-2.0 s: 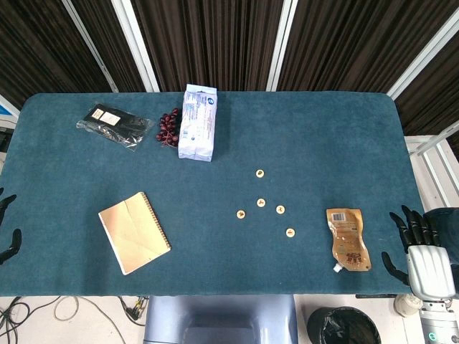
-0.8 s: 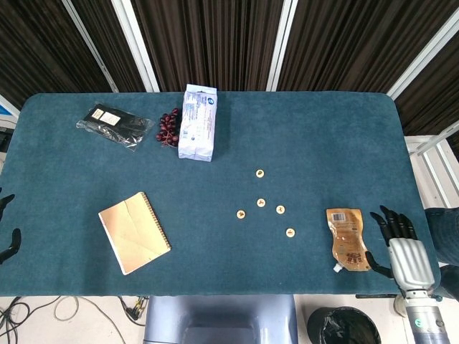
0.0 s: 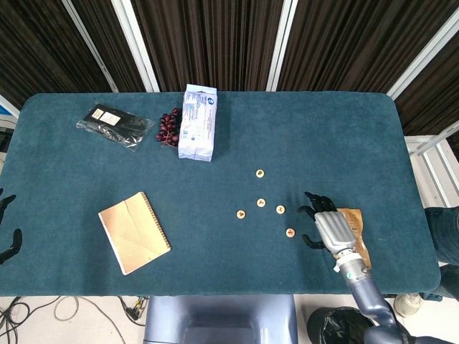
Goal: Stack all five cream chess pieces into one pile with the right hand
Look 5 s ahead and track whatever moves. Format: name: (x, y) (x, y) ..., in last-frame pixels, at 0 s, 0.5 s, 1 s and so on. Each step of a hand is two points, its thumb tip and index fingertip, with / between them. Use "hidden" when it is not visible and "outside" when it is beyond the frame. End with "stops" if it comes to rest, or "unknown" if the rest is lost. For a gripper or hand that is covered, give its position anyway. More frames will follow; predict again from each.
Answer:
cream chess piece: (290, 233) (290, 233) (290, 233) (290, 233) (290, 233) (290, 235) (287, 227) (280, 214) (280, 210) stops
right robot hand: (304, 236)/(299, 210) (296, 240)/(291, 219) (294, 241)/(291, 224) (293, 241)/(290, 226) (291, 240)/(289, 228) (290, 241)/(289, 229) (287, 233)/(286, 221) (281, 220)/(279, 208) (281, 216)/(280, 204) stops

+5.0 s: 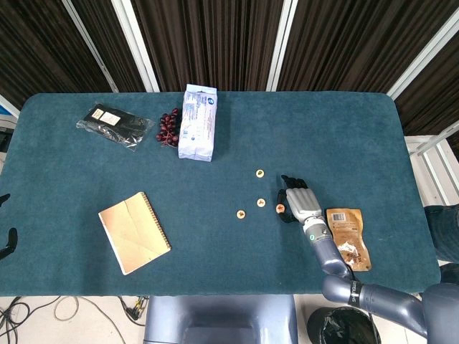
right robot hand: (281, 214)/(280, 203) (281, 214)/(279, 203) (280, 214)/(279, 203) (280, 215)/(278, 203) (278, 216)/(276, 203) (279, 216)/(277, 203) (277, 215)/(274, 201) (265, 210)/(262, 197) stops

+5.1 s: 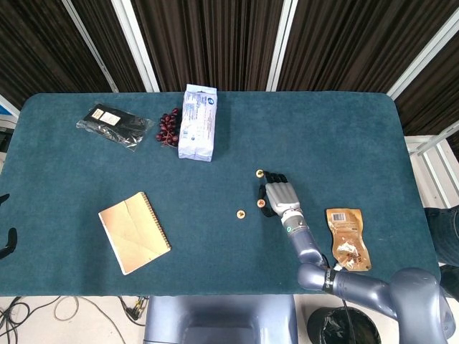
cream chess piece: (261, 204) (260, 204) (261, 199) (275, 206) (280, 208) stops
right robot hand: (263, 209)/(261, 199) (262, 209)/(260, 199) (263, 204)/(260, 193) (277, 212)/(275, 201) (282, 214)/(280, 203) (283, 214)/(282, 203) (282, 213)/(280, 202) (280, 213)/(279, 201) (280, 213)/(278, 201) (280, 212)/(278, 200) (278, 213)/(275, 199)

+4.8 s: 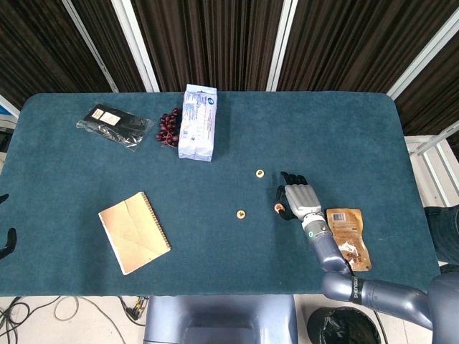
right robot hand: (280, 211)/(278, 199) (273, 216)/(269, 199) (275, 217)/(271, 201) (275, 218)/(272, 203) (277, 219)/(273, 204) (278, 219)/(274, 204) (279, 219)/(276, 204) (278, 218)/(275, 203) (270, 218)/(266, 202) (260, 219)/(255, 203) (250, 221)/(246, 206)

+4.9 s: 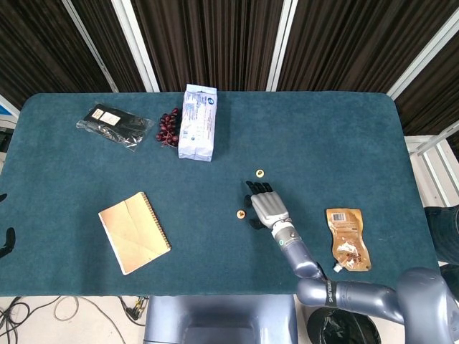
cream chess piece: (241, 214) (241, 214) (241, 214) (240, 216) (240, 216) (260, 206) (277, 207) stops
right robot hand: (251, 221)/(247, 206) (246, 221)/(241, 207) (243, 221)/(239, 208) (242, 221)/(239, 210) (241, 221)/(238, 210) (262, 212)/(259, 201) (279, 212)/(276, 201) (283, 213)/(281, 201) (281, 213)/(279, 202) stops

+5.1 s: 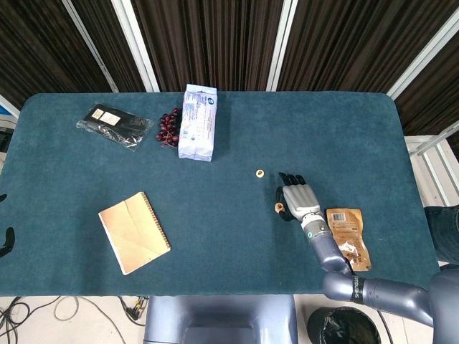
right robot hand: (280, 212)/(278, 201) (280, 211)/(276, 199) (270, 197)/(264, 177) (267, 185)/(262, 166) (268, 177)/(264, 158) (266, 178)/(263, 160) (264, 180)/(261, 163) (263, 180)/(261, 166) (262, 180)/(261, 167) (262, 180)/(260, 169) (262, 182)/(260, 172)

